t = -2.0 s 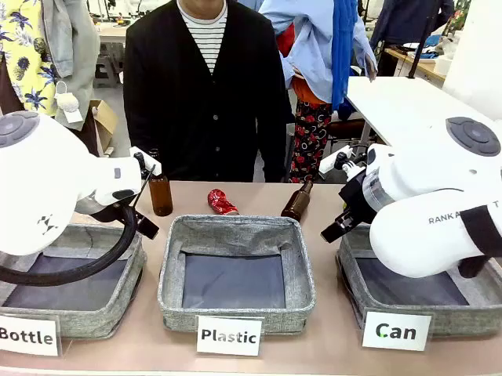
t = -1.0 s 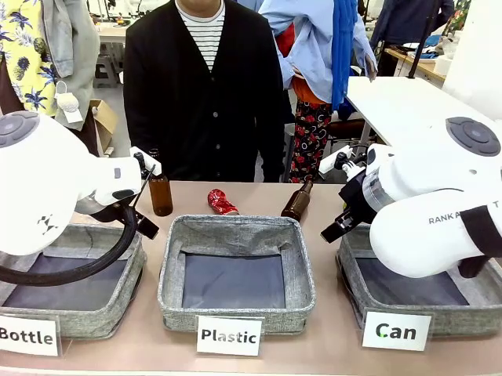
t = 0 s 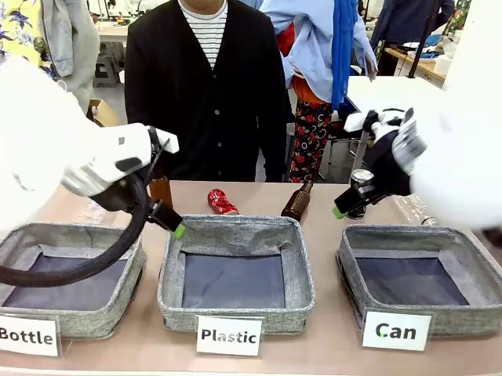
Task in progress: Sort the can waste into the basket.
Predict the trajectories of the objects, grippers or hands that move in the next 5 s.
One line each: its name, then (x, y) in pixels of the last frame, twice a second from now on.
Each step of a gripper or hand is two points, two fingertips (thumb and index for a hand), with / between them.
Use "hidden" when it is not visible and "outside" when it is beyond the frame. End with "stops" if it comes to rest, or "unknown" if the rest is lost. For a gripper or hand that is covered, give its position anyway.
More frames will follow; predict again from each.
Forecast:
small clear plastic bottle with blue cap: (100, 203) (100, 203) (100, 203) (100, 203) (99, 205) (99, 167) (157, 152) (207, 215) (235, 279) (246, 284) (246, 287)
hand on the left: outside outside (152, 146)/(150, 154) (113, 186)/(84, 197) (114, 203)/(87, 207) (115, 167)/(86, 177) (164, 145)/(147, 167) (226, 214)/(209, 236) (242, 230)/(219, 253) (206, 104)/(201, 116) (187, 145)/(184, 152)
robot's left gripper: (176, 233)/(146, 218) (88, 173)/(76, 181) outside outside/(12, 159) outside outside stops
robot's right gripper: (367, 202)/(334, 213) (422, 198)/(415, 180) outside outside outside (449, 186)/(451, 179) (419, 178)/(410, 194) (426, 176)/(419, 190) (408, 176)/(399, 189) (384, 186)/(376, 200) (369, 185)/(361, 198)

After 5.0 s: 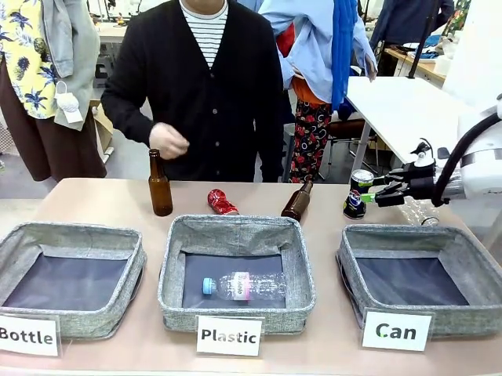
black Pepsi can: (358, 194) (358, 194) (361, 187) (364, 179) (379, 196) (402, 229) (425, 262) (411, 279) (406, 281) stops
brown glass bottle: (297, 202) (297, 202) (297, 202) (297, 202) (297, 202) (297, 202) (297, 202) (297, 201) (261, 173) (177, 172) (102, 224)
hand on the right: outside outside outside outside outside outside (285, 205)/(307, 212) (285, 204)/(306, 211) (253, 164)/(265, 176) (166, 171)/(172, 185) (86, 217)/(83, 236)
robot's right gripper: (369, 185)/(361, 198) (359, 184)/(352, 196) (352, 187)/(348, 195) (352, 182)/(349, 187) (393, 172)/(390, 179) (445, 210)/(448, 224) (447, 218)/(454, 238) (446, 209)/(456, 241) (423, 198)/(427, 220) (396, 167)/(415, 157) (394, 165)/(412, 155)

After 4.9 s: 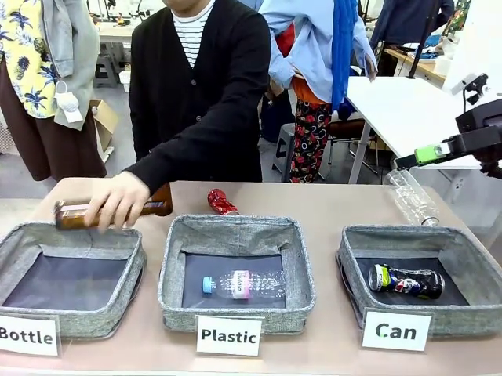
brown glass bottle: (107, 212) (78, 269) (86, 289) stops
hand on the right: (91, 205)/(87, 224) (67, 264)/(66, 285) (78, 242)/(88, 256) (192, 162)/(197, 169) (278, 162)/(282, 163) outside outside outside outside outside outside
robot's left gripper: outside outside outside outside (8, 170)/(2, 197) (0, 168)/outside (97, 161)/(74, 171) (189, 169)/(151, 168) (199, 181)/(162, 177) (167, 171)/(128, 173) outside

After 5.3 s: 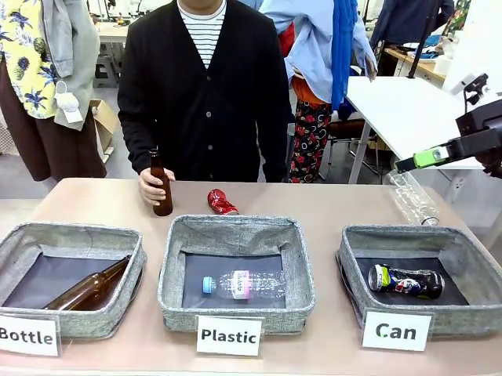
brown glass bottle: (160, 186) (139, 183) (44, 204) (45, 233) (46, 261) (46, 278) stops
hand on the left: (173, 179)/(162, 183) (153, 179)/(136, 180) (60, 205)/(33, 208) (69, 200)/(49, 204) (78, 196)/(64, 199) (117, 178)/(112, 183) (169, 157)/(170, 162) outside outside outside outside
hand on the right: outside outside outside outside outside outside outside outside outside (301, 175)/(311, 176) (366, 179)/(390, 175)
robot's left gripper: outside outside outside outside outside outside outside (64, 201)/(24, 211) (212, 217)/(165, 220) (239, 186)/(196, 196) (238, 171)/(195, 184)

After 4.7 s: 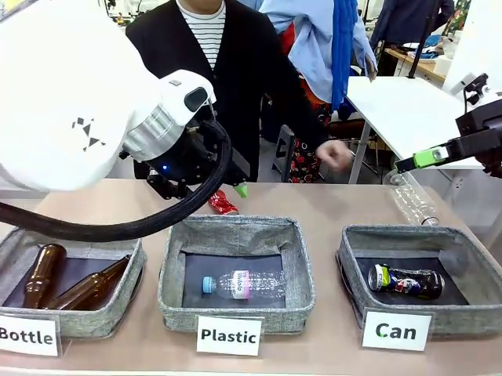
small clear plastic bottle with blue cap: (246, 284) (246, 284) (246, 284) (246, 284) (246, 284) (246, 284) (246, 284) (245, 286) (244, 293) (243, 298) (242, 299)
large clear plastic bottle: (413, 199) (413, 199) (413, 199) (406, 199) (366, 178) (307, 168) (250, 189) (226, 224) (231, 254) (234, 266) (234, 266)
hand on the right: (332, 166)/(342, 167) (389, 188)/(421, 180) (390, 197)/(430, 193) (384, 201)/(423, 193) (342, 182)/(380, 170) (293, 168)/(326, 183) (254, 183)/(276, 194) (221, 209)/(249, 217) (230, 196)/(254, 202) (286, 176)/(299, 177) outside
robot's left gripper: (243, 192)/(199, 201) (240, 163)/(198, 174) (257, 174)/(219, 181) (259, 175)/(226, 184) (254, 162)/(226, 178) (242, 142)/(208, 159) (94, 114)/(44, 141) outside outside outside (105, 116)/(73, 154)

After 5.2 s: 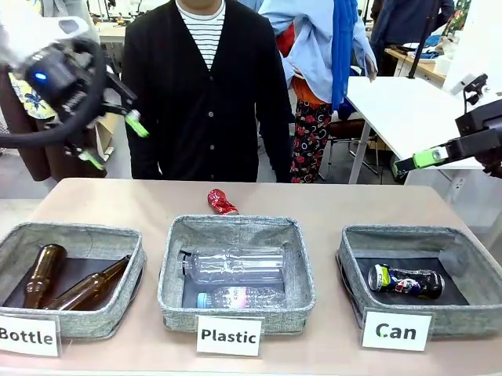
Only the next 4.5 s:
robot's left gripper: (143, 137)/(106, 166) (223, 173)/(183, 189) (240, 176)/(205, 188) (239, 183)/(203, 192) (239, 181)/(206, 191) (240, 179)/(209, 191) (236, 185)/(207, 197) (236, 197)/(207, 207) (233, 201)/(205, 211) (230, 209)/(203, 217)

